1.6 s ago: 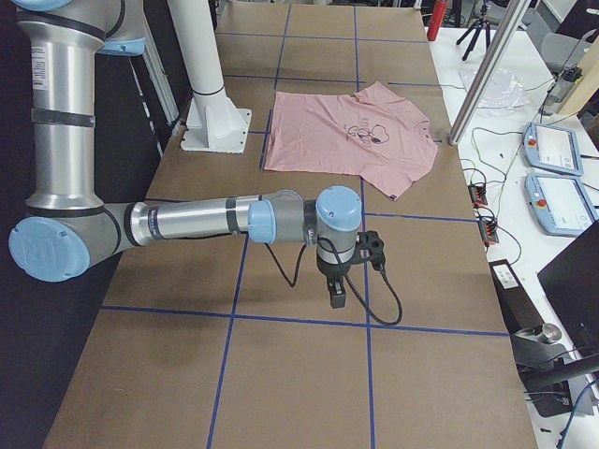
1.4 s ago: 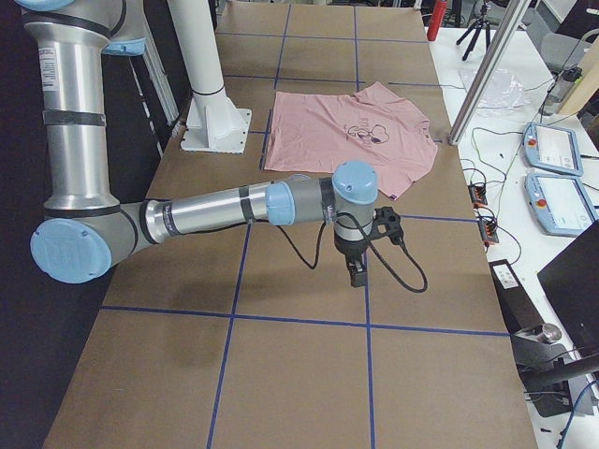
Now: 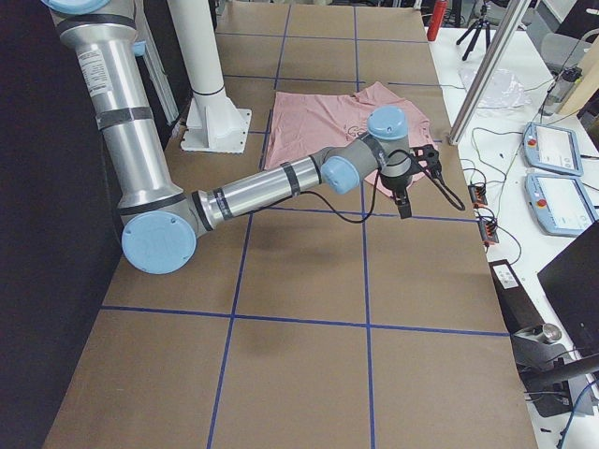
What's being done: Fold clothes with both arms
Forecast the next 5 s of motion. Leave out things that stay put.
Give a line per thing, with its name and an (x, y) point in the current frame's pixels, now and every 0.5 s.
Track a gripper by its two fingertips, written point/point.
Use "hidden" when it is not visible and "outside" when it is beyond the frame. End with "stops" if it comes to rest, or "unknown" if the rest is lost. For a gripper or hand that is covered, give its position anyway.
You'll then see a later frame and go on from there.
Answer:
robot's left gripper: outside outside/(371, 3) stops
robot's right gripper: (397, 191)/(405, 217) (406, 172)/(408, 192) (401, 178)/(401, 190) (396, 185)/(396, 196) (396, 188)/(397, 199) (396, 192)/(396, 202) (395, 193)/(396, 202) (395, 193)/(395, 201) (398, 180)/(398, 180) (395, 153)/(395, 153) (392, 149)/(392, 149)

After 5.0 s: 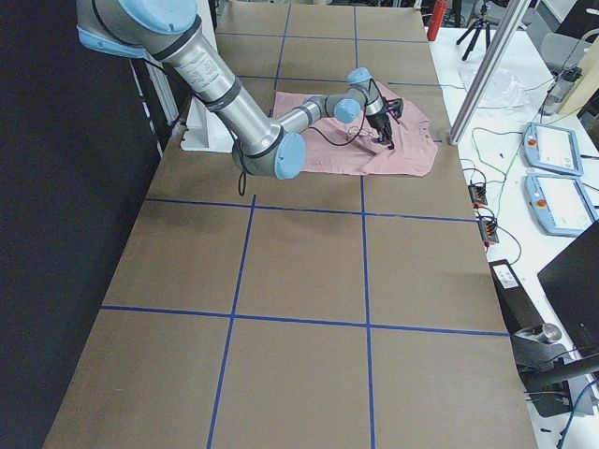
robot's left gripper: outside/(370, 6) (379, 4)/(369, 12) (380, 25)/(373, 32) (382, 50)/(379, 56) (382, 72)/(381, 78) (382, 82)/(380, 88) (380, 82)/(379, 88) (380, 84)/(379, 88) (379, 87)/(379, 87) (377, 86)/(377, 86) (382, 91)/(382, 91)
robot's right gripper: (392, 149)/(392, 149) (399, 138)/(397, 147) (411, 131)/(414, 148) (411, 157)/(421, 178) (405, 183)/(419, 206) stops

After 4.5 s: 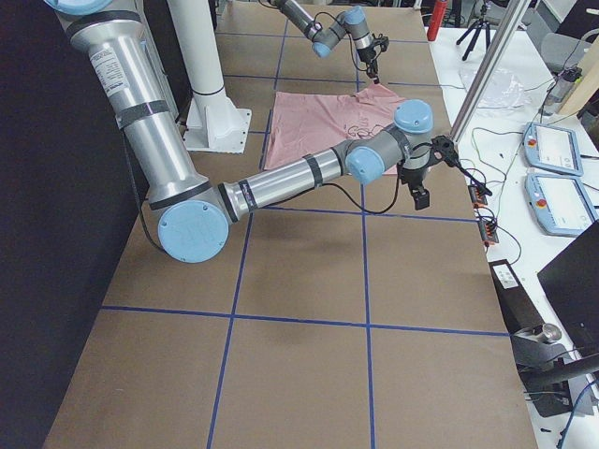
robot's left gripper: (377, 86)/(377, 86) (382, 91)/(382, 91) (388, 104)/(388, 104) (385, 95)/(383, 103) (368, 80)/(364, 90) (329, 81)/(325, 88) (301, 85)/(299, 90) (287, 89)/(286, 95) (283, 93)/(282, 98) stops
robot's right gripper: (405, 184)/(419, 208) (406, 184)/(418, 208) (406, 184)/(418, 208) (403, 175)/(413, 198) (371, 145)/(374, 167) (315, 144)/(313, 164) (286, 143)/(284, 162) stops

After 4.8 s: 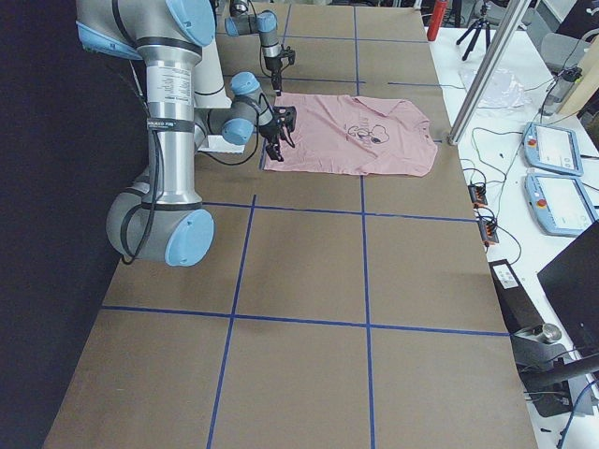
robot's right gripper: (285, 141)/(282, 161) (285, 141)/(282, 161) (285, 142)/(282, 161) (284, 142)/(281, 162) (277, 148)/(274, 163) (274, 152)/(270, 166) (276, 155)/(273, 166) (278, 159)/(274, 171) (275, 163)/(272, 173) (272, 164)/(268, 173) (270, 168)/(269, 170)

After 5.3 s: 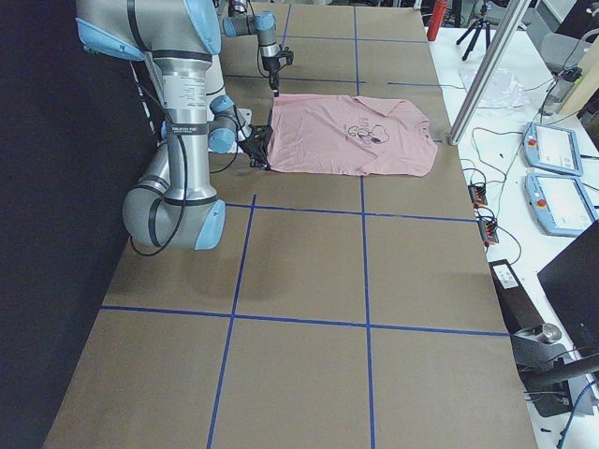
pink T-shirt: (350, 135) (343, 134) (328, 131) (320, 129) (329, 132) (338, 135) (342, 136) stops
robot's left gripper: (278, 99)/(278, 99) (275, 90)/(275, 90) (259, 48)/(259, 48) (282, 56)/(281, 56) (318, 66)/(318, 66) (347, 69)/(347, 69) (364, 84)/(364, 85) (365, 88)/(364, 88) (364, 86)/(364, 89) (348, 71)/(344, 80) (314, 92)/(313, 97)
robot's right gripper: (270, 169)/(269, 170) (264, 157)/(264, 157) (252, 129)/(252, 129) (270, 119)/(270, 120) (320, 125)/(320, 125) (356, 137)/(356, 138) (373, 155)/(373, 155) (377, 163)/(377, 164) (378, 160)/(377, 167) (377, 151)/(378, 166) (374, 151)/(375, 167)

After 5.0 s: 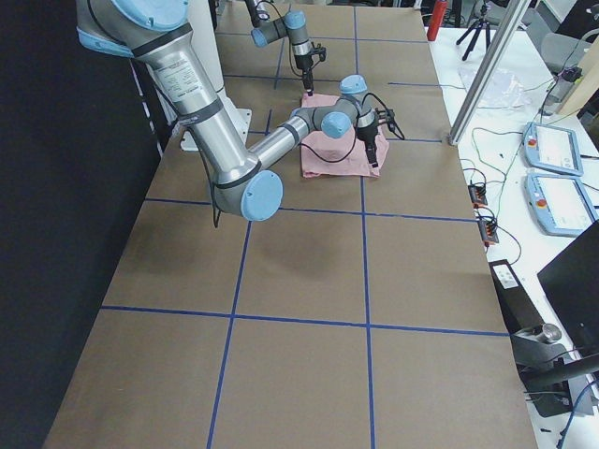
pink T-shirt: (343, 136) (343, 136) (343, 136) (343, 136) (346, 129) (351, 119) (357, 113) (365, 110) (372, 106) stops
robot's left gripper: (313, 93)/(312, 98) (305, 99)/(304, 103) (305, 99)/(304, 102) (304, 99)/(304, 102) (307, 98)/(307, 98) (340, 77)/(340, 77) (390, 72)/(389, 72) (408, 69)/(408, 69) (401, 58)/(395, 68) stops
robot's right gripper: (374, 151)/(375, 167) (374, 150)/(375, 166) (374, 150)/(375, 166) (374, 150)/(375, 166) (374, 151)/(375, 166) (374, 151)/(375, 167) (373, 150)/(375, 166) (374, 147)/(375, 163) (369, 128)/(367, 144) (365, 118)/(361, 130) (361, 119)/(357, 129)

